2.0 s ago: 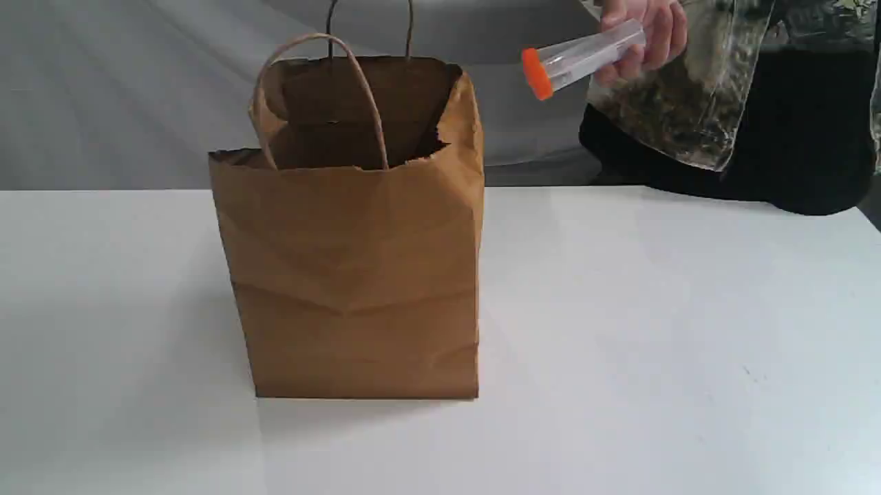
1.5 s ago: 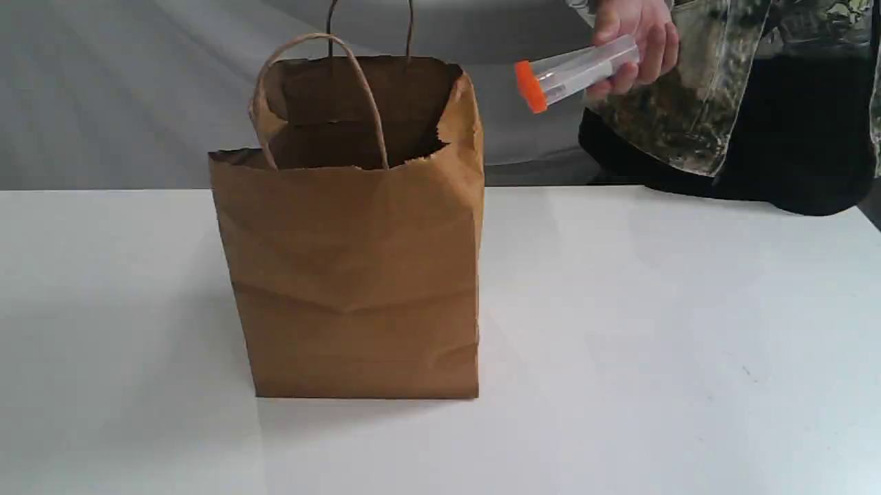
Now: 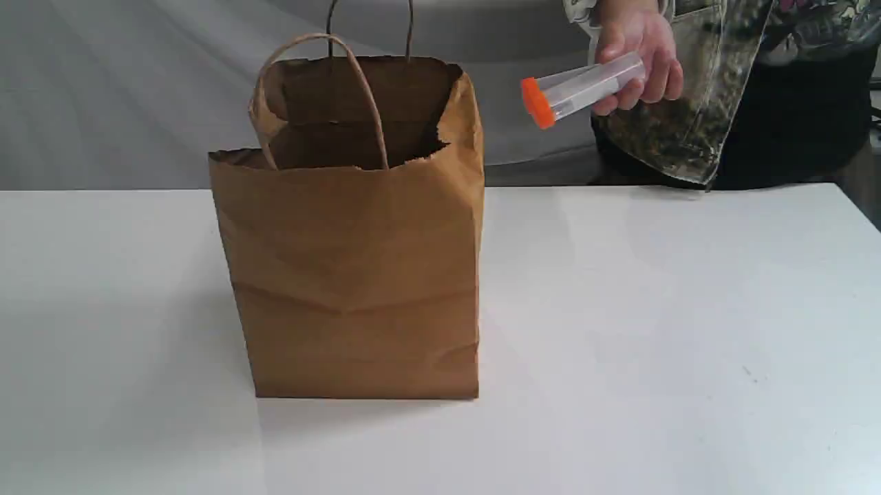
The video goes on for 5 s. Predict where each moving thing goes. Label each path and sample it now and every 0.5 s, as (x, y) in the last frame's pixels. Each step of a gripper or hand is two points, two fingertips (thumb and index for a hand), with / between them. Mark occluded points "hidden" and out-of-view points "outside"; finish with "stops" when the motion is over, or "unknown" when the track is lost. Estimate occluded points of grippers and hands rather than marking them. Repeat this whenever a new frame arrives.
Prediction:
clear tube with orange cap: (585, 91) (589, 95) (582, 91) (591, 103) (612, 100) (621, 95) (618, 94) (615, 94) (615, 97) stops
clear tube with orange cap: (580, 83) (584, 85) (577, 80) (585, 93) (601, 91) (607, 86) (603, 86) (600, 86) (600, 89) stops
right gripper: outside outside outside outside outside outside outside (431, 142)/(425, 117) (436, 124)/(420, 95) (440, 108)/(417, 77) (440, 98)/(422, 72)
hand on the left: (603, 58)/(600, 111) (607, 62)/(603, 114) (600, 59)/(595, 111) (607, 73)/(601, 123) (627, 72)/(616, 121) (636, 67)/(622, 117) (631, 66)/(618, 117) (628, 67)/(615, 118) (629, 69)/(615, 119) stops

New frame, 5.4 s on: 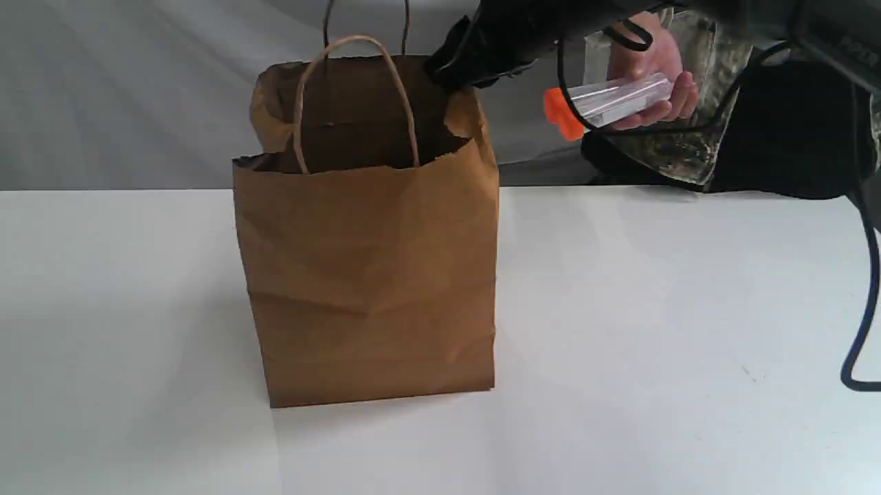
brown paper bag: (369, 231) (379, 228) (389, 226) (395, 227) (396, 233) (396, 239) (387, 241) (394, 239) (395, 239) (339, 261) (365, 260)
left gripper: outside outside outside outside outside (369, 135)/(297, 99) (329, 175)/(256, 112) (370, 198)/(304, 123) (402, 182)/(361, 148) (385, 19)/(372, 14) (402, 16)/(390, 11)
right gripper: (439, 89)/(425, 67) (441, 107)/(427, 85) (442, 124)/(430, 102) (443, 136)/(430, 114) (442, 138)/(428, 117) (440, 140)/(427, 120) (440, 141)/(429, 120) (440, 144)/(427, 124) (440, 151)/(428, 131) (482, 170)/(471, 154) (504, 170)/(493, 154)

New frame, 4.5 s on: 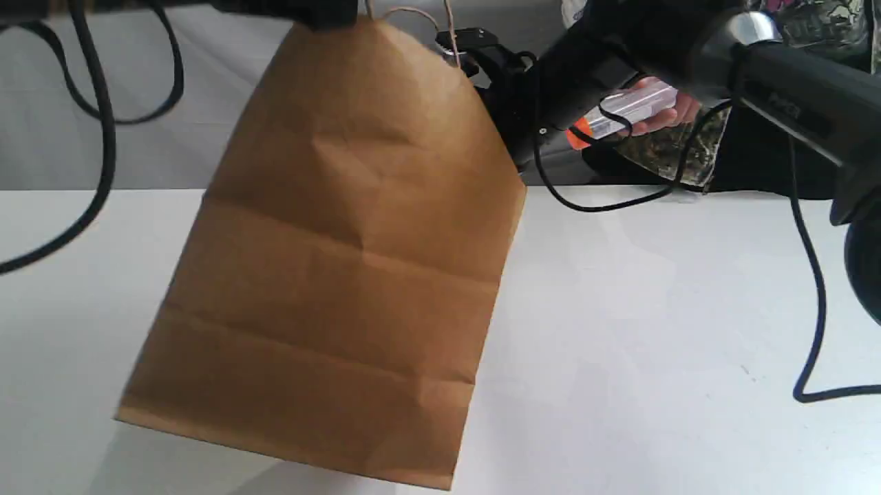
brown paper bag: (339, 261) (365, 260) (368, 247) (371, 234) (392, 208) (414, 186) (417, 191) stops
left gripper: (385, 19)/(372, 14) (402, 16)/(390, 11) (404, 23)/(393, 17) (407, 29)/(396, 23) (371, 66)/(361, 60) (334, 102)/(318, 92) (329, 104)/(277, 74) (324, 106)/(235, 55) (288, 107)/(195, 55) (212, 104)/(106, 57) outside
right gripper: (482, 170)/(471, 154) (504, 170)/(493, 154) (503, 165)/(492, 149) (501, 160)/(490, 144) (480, 118)/(469, 102) (458, 77)/(448, 60) (453, 75)/(444, 59) (449, 73)/(440, 58) (469, 73)/(460, 57) (507, 34)/(496, 24) (595, 14)/(584, 5)
hand on the left: (636, 85)/(628, 133) outside outside outside outside (585, 71)/(573, 85) outside outside outside outside outside
hand on the right: outside outside outside outside outside (805, 146)/(819, 158) (678, 133)/(688, 145) (551, 121)/(557, 132) outside outside (222, 132)/(234, 147)

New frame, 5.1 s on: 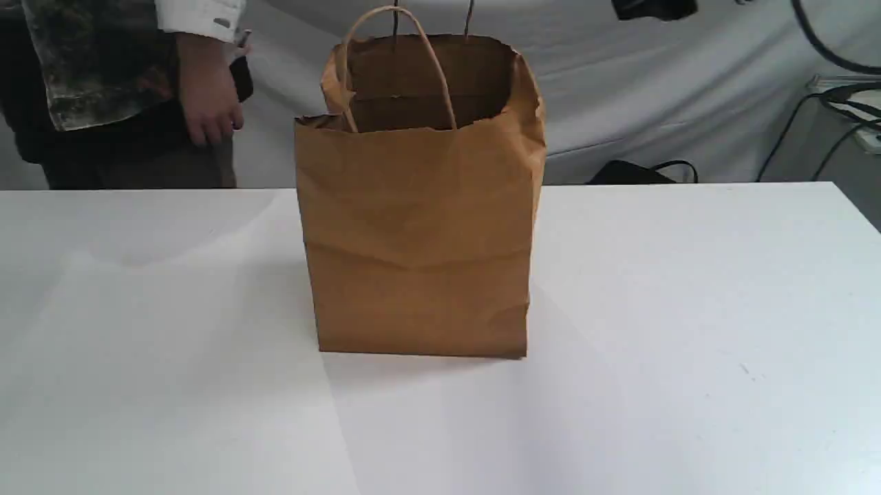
right gripper: (626, 19)/(615, 7) outside outside outside (768, 140)/(785, 127) (710, 236)/(724, 216) (694, 261)/(709, 239) outside outside outside outside
hand on the right: (189, 131)/(201, 144) (158, 125)/(172, 142) (110, 176)/(123, 191) (84, 162)/(96, 179) (68, 142)/(79, 159) (86, 111)/(91, 128) (103, 109)/(109, 126) (136, 126)/(141, 144) (163, 146)/(168, 164) (155, 155)/(166, 174) (163, 153)/(171, 171)

